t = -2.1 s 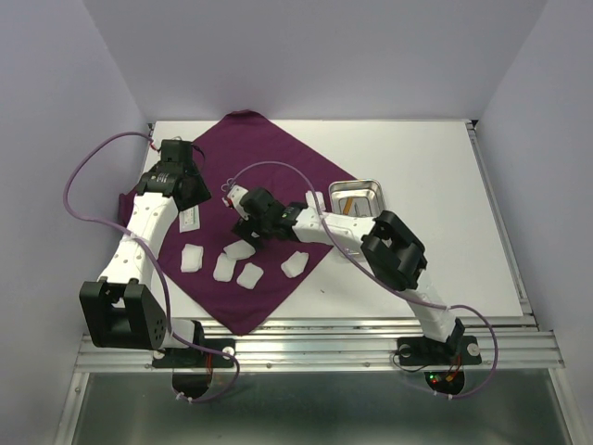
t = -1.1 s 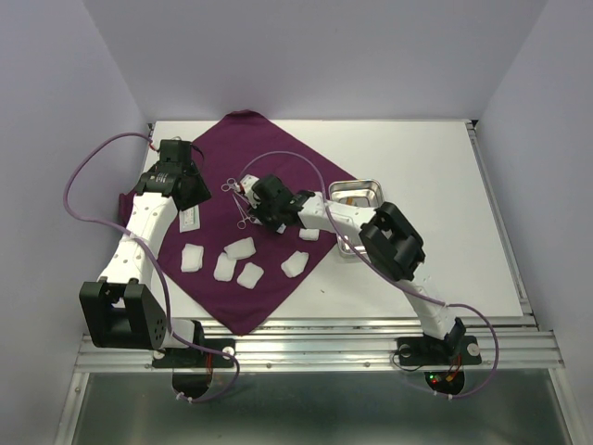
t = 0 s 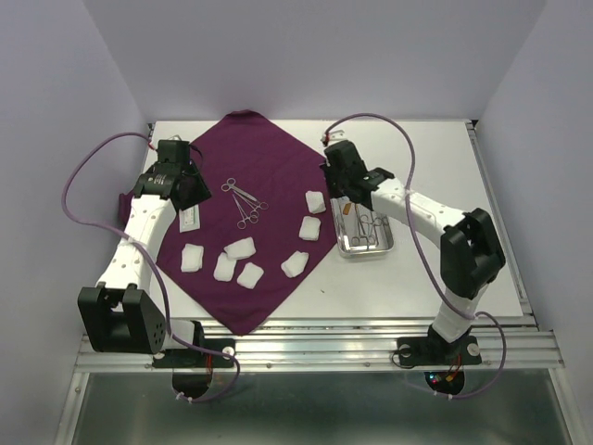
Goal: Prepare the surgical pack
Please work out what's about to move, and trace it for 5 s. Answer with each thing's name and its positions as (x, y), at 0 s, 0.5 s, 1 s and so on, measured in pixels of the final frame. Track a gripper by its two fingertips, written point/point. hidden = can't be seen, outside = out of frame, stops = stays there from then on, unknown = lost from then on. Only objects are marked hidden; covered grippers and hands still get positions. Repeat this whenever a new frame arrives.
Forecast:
flat white packet: (189, 214) (189, 214) (189, 214) (189, 214) (189, 214) (189, 214) (189, 214) (189, 214) (192, 215) (215, 219) (247, 230)
left gripper: (183, 209)/(208, 197) (183, 208)/(208, 197) (184, 208)/(209, 197) (184, 208)/(210, 197) (185, 215)/(212, 204) (188, 223)/(214, 214) (196, 222)/(213, 217) (198, 222)/(211, 217) (203, 218)/(214, 213) (229, 215)/(238, 212) (259, 221)/(276, 219)
right gripper: (332, 195)/(340, 197) (362, 195)/(370, 196) (361, 201)/(374, 201) (357, 194)/(380, 195) (356, 195)/(379, 198) (355, 207)/(377, 210) (355, 210)/(377, 213) (355, 211)/(377, 214) (356, 214)/(378, 217) (358, 216)/(380, 220) (355, 219)/(378, 223)

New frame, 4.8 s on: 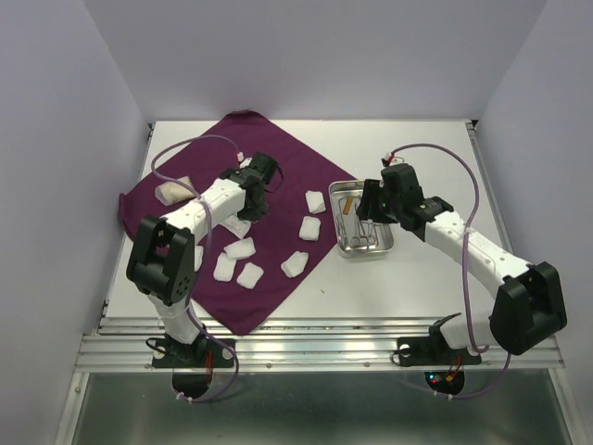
flat white packet: (233, 222) (264, 238) (264, 238) (264, 238) (264, 238) (273, 231) (279, 219) (313, 192) (351, 180) (346, 194) (346, 211)
left gripper: (248, 220)/(258, 217) (270, 222)/(296, 222) (244, 216)/(269, 212) (217, 210)/(242, 202) (190, 205)/(215, 192) (191, 205)/(216, 192) (193, 206)/(218, 193) (194, 207)/(219, 193) (195, 207)/(220, 193) (195, 207)/(221, 193) (197, 210)/(223, 197)
right gripper: (359, 218)/(382, 222) (350, 221)/(373, 224) (317, 225)/(340, 232) (284, 229)/(306, 240) (251, 234)/(272, 248) (268, 234)/(281, 241) (281, 228)/(288, 231) (314, 207)/(321, 210) (351, 195)/(359, 198) (346, 203)/(354, 205) (340, 204)/(359, 210)

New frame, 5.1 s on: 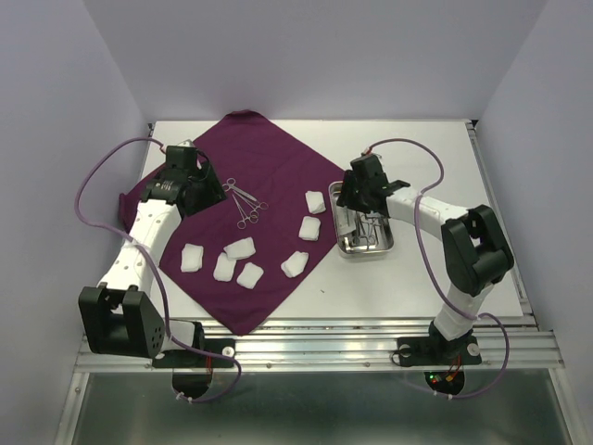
steel forceps: (244, 213) (244, 213) (244, 213) (244, 213) (244, 213) (244, 213) (244, 213) (245, 213) (254, 211) (264, 213) (273, 216)
left gripper: (197, 210)/(224, 197) (199, 211)/(227, 197) (201, 211)/(230, 198) (203, 212)/(231, 198) (213, 208)/(239, 196) (224, 204)/(246, 196) (231, 211)/(250, 204) (239, 208)/(248, 205) (249, 203)/(256, 201) (237, 200)/(249, 196) (218, 197)/(237, 189)
right gripper: (339, 204)/(360, 211) (351, 212)/(365, 216) (347, 215)/(359, 218) (348, 213)/(360, 216) (353, 209)/(365, 212) (357, 206)/(370, 210) (359, 210)/(372, 215) (360, 210)/(373, 215) (360, 212)/(373, 217) (337, 213)/(352, 216) (308, 213)/(325, 215)

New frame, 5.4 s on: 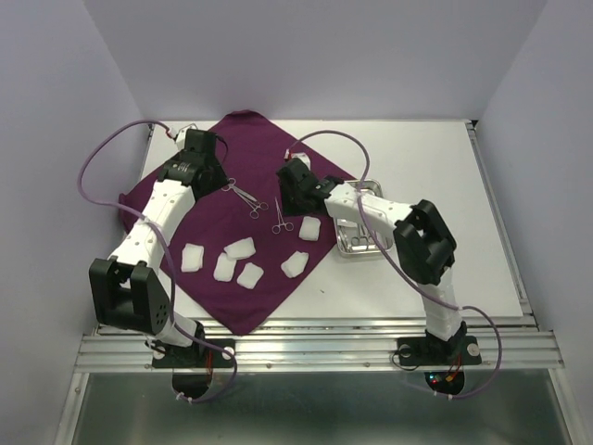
steel forceps: (281, 218) (281, 218) (281, 218) (282, 214) (294, 206) (354, 213) (362, 228) stops
left gripper: (204, 194)/(227, 184) (205, 200)/(228, 189) (204, 203)/(227, 193) (204, 204)/(227, 194) (204, 204)/(227, 194) (205, 203)/(228, 193) (208, 202)/(232, 193) (214, 195)/(241, 188) (230, 197)/(254, 189) (237, 200)/(256, 193) (242, 200)/(251, 196)
right gripper: (284, 213)/(303, 213) (277, 216)/(292, 215) (276, 217)/(287, 216) (278, 211)/(285, 210) (289, 204)/(297, 204) (349, 210)/(356, 212) (357, 223)/(368, 224) (356, 215)/(374, 218) stops

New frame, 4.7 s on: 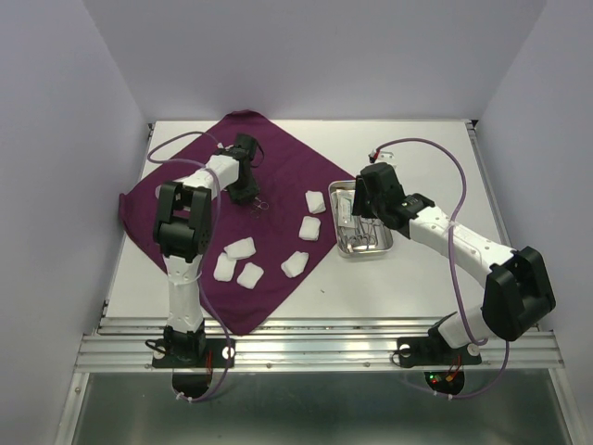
steel forceps: (252, 205) (249, 204) (262, 208) (280, 214) (281, 214) (281, 214) (281, 214) (279, 215) (284, 201) (343, 199) (367, 220)
left gripper: (238, 201)/(256, 195) (244, 199)/(251, 197) (252, 201)/(264, 197) (263, 205)/(283, 199) (243, 201)/(266, 194) (228, 212)/(247, 202) (215, 217)/(233, 207) (212, 213)/(233, 204) (212, 213)/(233, 204) (214, 212)/(236, 203) (215, 210)/(238, 202)
right gripper: (354, 214)/(373, 218) (354, 214)/(373, 218) (354, 215)/(373, 219) (353, 215)/(373, 219) (307, 210)/(328, 210) (278, 210)/(298, 209) (275, 220)/(290, 217) (274, 216)/(283, 214) (279, 203)/(287, 202) (338, 200)/(345, 200) (364, 218)/(372, 218)

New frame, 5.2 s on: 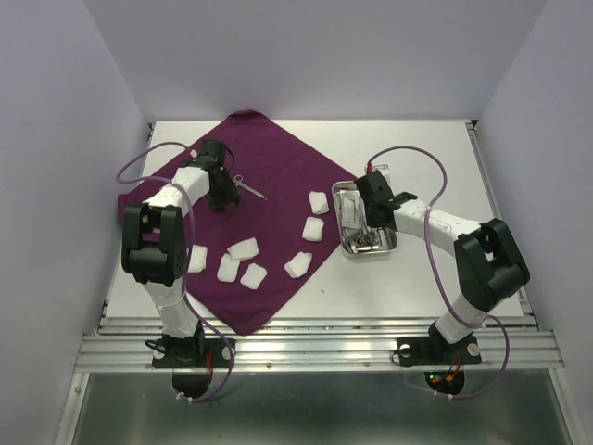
steel scissors: (246, 187) (246, 187) (246, 187) (247, 187) (251, 190) (265, 198) (279, 207) hidden hidden hidden (282, 209)
left gripper: (216, 210)/(238, 201) (219, 199)/(244, 190) (230, 193)/(254, 184) (243, 188)/(257, 183) (247, 190)/(256, 186) (256, 198)/(273, 194) (265, 207)/(289, 201) (248, 215)/(273, 208) (224, 222)/(248, 214) (208, 227)/(232, 218) (208, 227)/(232, 218)
right gripper: (371, 225)/(379, 225) (365, 222)/(385, 223) (364, 214)/(385, 216) (364, 216)/(385, 218) (362, 218)/(382, 220) (346, 221)/(367, 222) (330, 224)/(352, 224) (311, 223)/(331, 222) (290, 222)/(309, 220) (277, 221)/(292, 218) (279, 219)/(288, 217)

